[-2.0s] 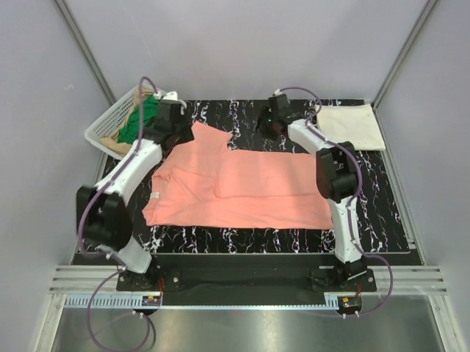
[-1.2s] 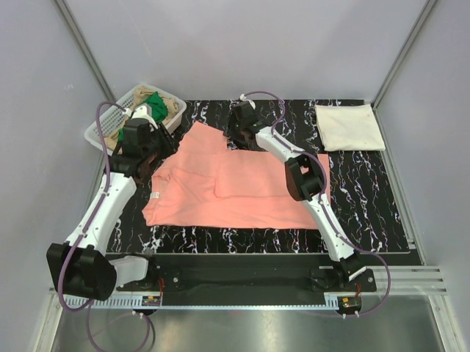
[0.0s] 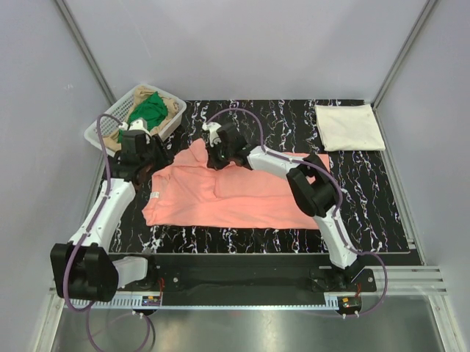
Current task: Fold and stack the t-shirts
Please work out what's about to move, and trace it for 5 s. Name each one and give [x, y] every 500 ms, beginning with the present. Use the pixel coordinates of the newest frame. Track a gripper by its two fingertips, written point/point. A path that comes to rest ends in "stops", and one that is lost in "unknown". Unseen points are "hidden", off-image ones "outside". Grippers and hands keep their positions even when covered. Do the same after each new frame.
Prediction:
robot's left gripper: [163, 160]/[172, 156] [180, 150]/[187, 146] [190, 145]/[195, 143] [188, 148]/[193, 145] [191, 148]/[194, 146] [192, 145]/[192, 145] [191, 136]/[191, 136] stops
robot's right gripper: [210, 166]/[210, 166] [221, 156]/[227, 153] [232, 147]/[238, 145] [245, 141]/[252, 140] [251, 142]/[257, 141] [264, 139]/[271, 140] [306, 150]/[313, 157] [321, 155]/[325, 162] stops

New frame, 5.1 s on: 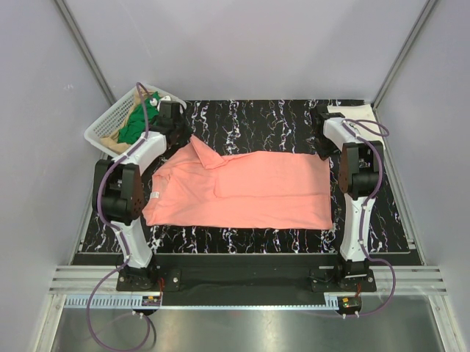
robot's left gripper: [189, 134]/[189, 134] [188, 132]/[188, 132] [182, 132]/[182, 132] [174, 135]/[174, 135] [174, 142]/[174, 142] [170, 153]/[170, 153] [166, 170]/[166, 170] [162, 171]/[162, 171] [164, 191]/[164, 191] [162, 188]/[162, 188] [164, 195]/[164, 195]
robot's right gripper: [323, 155]/[325, 159] [325, 158]/[325, 158] [326, 151]/[326, 151] [325, 156]/[325, 156] [326, 158]/[326, 158] [326, 170]/[326, 170] [327, 177]/[327, 177] [328, 178]/[328, 178] [328, 184]/[328, 184] stops

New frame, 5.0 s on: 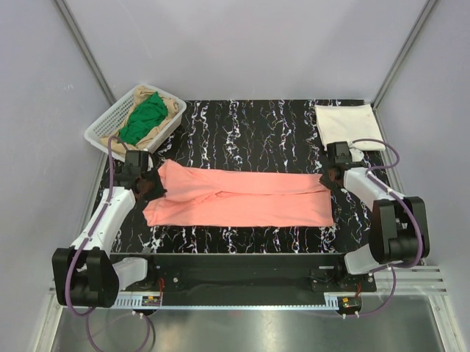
robot's left gripper: [164, 194]/[164, 194] [165, 195]/[165, 195] [167, 190]/[167, 190] [170, 169]/[170, 169] [173, 165]/[173, 165] [174, 164]/[174, 164] [174, 164]/[174, 164] [170, 164]/[170, 164] [167, 186]/[167, 186] [168, 201]/[168, 201] [164, 196]/[164, 196]
robot's right gripper: [326, 184]/[328, 186] [322, 185]/[322, 185] [300, 168]/[308, 172] [234, 180]/[241, 180] [209, 191]/[216, 193] [202, 193]/[208, 197] [201, 196]/[206, 199] [206, 197]/[206, 197] [217, 201]/[217, 201] [222, 205]/[222, 205] [220, 204]/[220, 204]

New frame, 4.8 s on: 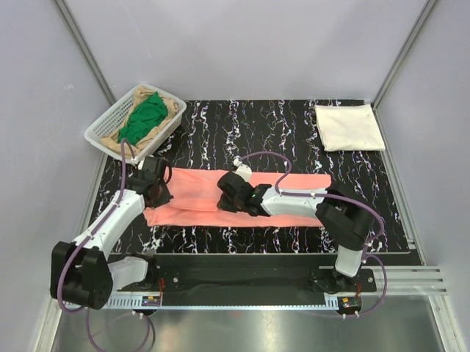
robot's left gripper: [164, 201]/[164, 201] [160, 190]/[160, 190] [166, 197]/[166, 197] [172, 197]/[172, 197] [173, 186]/[173, 186] [167, 181]/[172, 181] [158, 185]/[167, 180] [163, 186]/[173, 180] [166, 189]/[173, 184] [173, 188]/[173, 188] [171, 187]/[171, 187]
robot's right gripper: [220, 204]/[220, 204] [216, 203]/[216, 203] [218, 207]/[218, 207] [221, 211]/[221, 211] [222, 195]/[222, 195] [223, 197]/[227, 198] [205, 210]/[209, 206] [202, 212]/[206, 207] [203, 212]/[207, 208] [206, 210]/[206, 210] [207, 206]/[207, 206]

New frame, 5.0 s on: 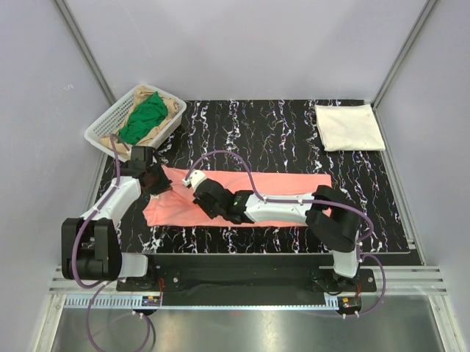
robot's left gripper: [171, 187]/[171, 187] [173, 193]/[173, 193] [169, 184]/[169, 184] [165, 178]/[170, 175] [166, 199]/[172, 196] [168, 200]/[174, 196] [171, 195]/[171, 195] [167, 198]/[171, 195] [168, 200]/[173, 197] [171, 200]/[171, 200] [171, 202]/[171, 202]
robot's right gripper: [207, 205]/[207, 205] [208, 203]/[208, 203] [218, 186]/[218, 186] [223, 186]/[224, 185] [222, 180]/[227, 178] [224, 186]/[230, 184] [220, 194]/[227, 192] stops

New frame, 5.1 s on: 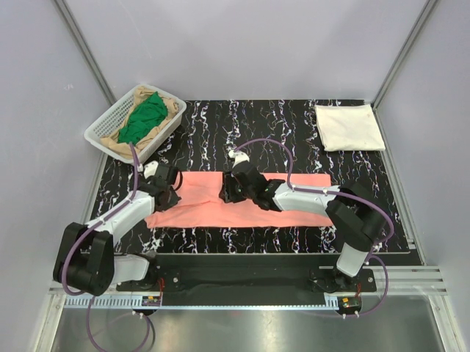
salmon pink t-shirt: [239, 199] [237, 201] [236, 201] [236, 201] [236, 201] [236, 201] [237, 200] [247, 195] [267, 189] [291, 185] [292, 185]
robot's left gripper: [171, 203]/[171, 203] [169, 206]/[169, 206] [165, 196]/[170, 193] [169, 200]/[174, 198] [169, 199]/[174, 196] [170, 188]/[176, 186] [185, 191]/[191, 189] [196, 179]/[202, 177] [225, 161]/[231, 159] [250, 134]/[257, 132] [279, 126]/[280, 126]
robot's right gripper: [221, 195]/[227, 193] [220, 197]/[225, 195] [217, 201]/[223, 199] [219, 201]/[219, 201] [225, 200]/[225, 200] [234, 187]/[235, 187] [295, 177]/[295, 177] [317, 189]/[318, 190] [335, 186]/[336, 187] [330, 160]/[331, 161] [327, 154]/[329, 156]

